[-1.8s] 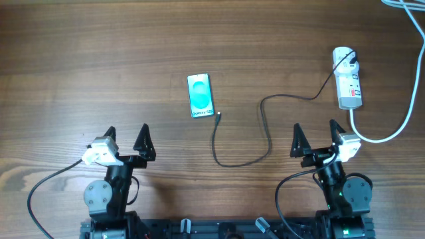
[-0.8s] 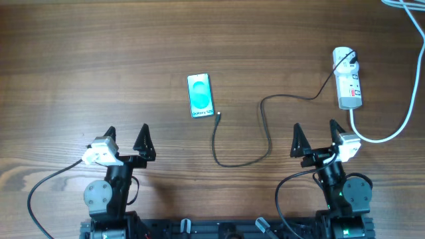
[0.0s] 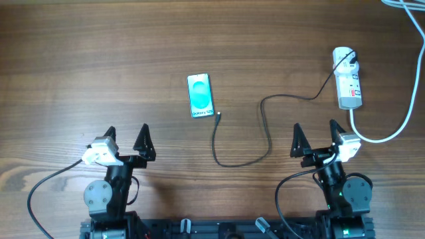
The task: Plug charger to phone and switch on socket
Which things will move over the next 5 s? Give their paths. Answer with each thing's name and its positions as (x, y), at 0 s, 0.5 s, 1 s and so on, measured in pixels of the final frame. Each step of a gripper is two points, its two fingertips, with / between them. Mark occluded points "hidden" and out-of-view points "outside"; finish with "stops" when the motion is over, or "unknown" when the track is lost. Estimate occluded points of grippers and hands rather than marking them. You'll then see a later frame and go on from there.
robot's left gripper: (114, 128)/(145, 125) (114, 128)/(145, 125) (114, 128)/(145, 125) (114, 128)/(145, 125) (113, 128)/(144, 125) (113, 128)/(144, 125) (112, 122)/(144, 118) (100, 68)/(136, 51) (149, 59)/(183, 50) (175, 68)/(180, 67) (179, 93)/(209, 87)

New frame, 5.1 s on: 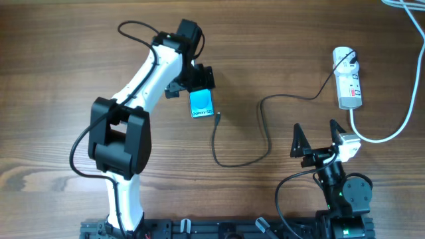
blue-screen Galaxy phone: (201, 96) (201, 96) (201, 96) (201, 96) (201, 96) (200, 97) (194, 104) (189, 111) (180, 118) stops
robot's left gripper: (180, 95)/(210, 89) (183, 97)/(212, 92) (186, 97)/(215, 92) (187, 97)/(215, 92) (189, 97)/(217, 93) (188, 97)/(217, 93) (187, 98)/(215, 95) (177, 114)/(199, 112) (167, 119)/(192, 116) (163, 118)/(193, 116) (165, 114)/(194, 107)

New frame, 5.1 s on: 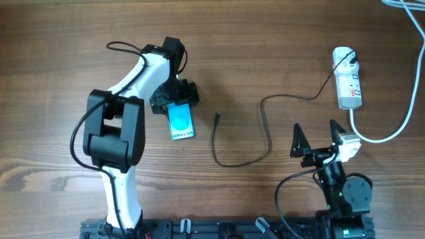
robot's left gripper: (166, 113)/(194, 105) (165, 101)/(194, 93) (166, 125)/(195, 118) (168, 121)/(192, 115) (168, 124)/(195, 119) (166, 124)/(195, 119) (167, 123)/(194, 118) (165, 123)/(194, 118) (170, 122)/(190, 119) (167, 120)/(187, 114) (176, 119)/(194, 109)
robot's right gripper: (297, 124)/(330, 120) (297, 124)/(330, 120) (297, 124)/(330, 120) (297, 124)/(330, 120) (297, 124)/(330, 120) (297, 124)/(330, 120) (297, 124)/(330, 120) (297, 124)/(330, 120) (297, 124)/(330, 120) (297, 124)/(330, 120) (287, 129)/(318, 119)

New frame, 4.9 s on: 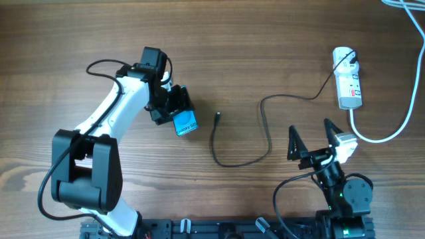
blue-screen Galaxy phone: (182, 112) (184, 112) (185, 112) (177, 109) (166, 108) (164, 108) (165, 108) (165, 108) (165, 108) (167, 107) (173, 105)
robot's left gripper: (175, 118)/(193, 109) (177, 119)/(195, 109) (177, 119)/(195, 109) (174, 117)/(192, 107) (160, 116)/(176, 104) (160, 117)/(176, 104) (160, 117)/(176, 104) (160, 117)/(176, 104) (160, 117)/(176, 104) (160, 117)/(176, 104) (166, 115)/(182, 102)
robot's right gripper: (290, 127)/(323, 119) (296, 116)/(331, 104) (277, 85)/(307, 76) (242, 98)/(258, 100) (209, 125)/(225, 125) (229, 126)/(239, 126) (242, 126)/(253, 130) (239, 128)/(251, 133) (236, 127)/(250, 133) (227, 125)/(251, 129) (200, 109)/(221, 108)

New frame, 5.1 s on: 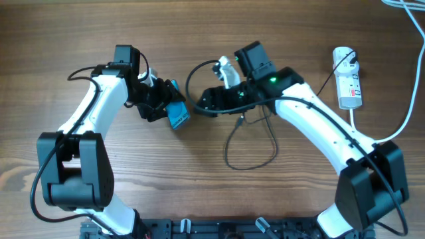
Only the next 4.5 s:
blue-screen Galaxy phone: (174, 105) (185, 103) (191, 102) (192, 96) (186, 77) (179, 55) (178, 44) (179, 37) (180, 38) (182, 41)
robot's left gripper: (169, 113)/(184, 100) (181, 111)/(195, 98) (185, 110)/(200, 99) (186, 107)/(202, 95) (196, 69)/(196, 65) (189, 57)/(188, 58) (181, 40)/(180, 44) (181, 36)/(181, 35) (184, 35)/(183, 34) (185, 39)/(185, 38)
robot's right gripper: (193, 111)/(214, 108) (184, 110)/(202, 110) (190, 111)/(196, 111) (196, 111)/(197, 111) (196, 86)/(196, 86) (191, 72)/(191, 72) (190, 59)/(190, 59) (190, 61)/(190, 61) (190, 63)/(190, 63) (190, 67)/(190, 68)

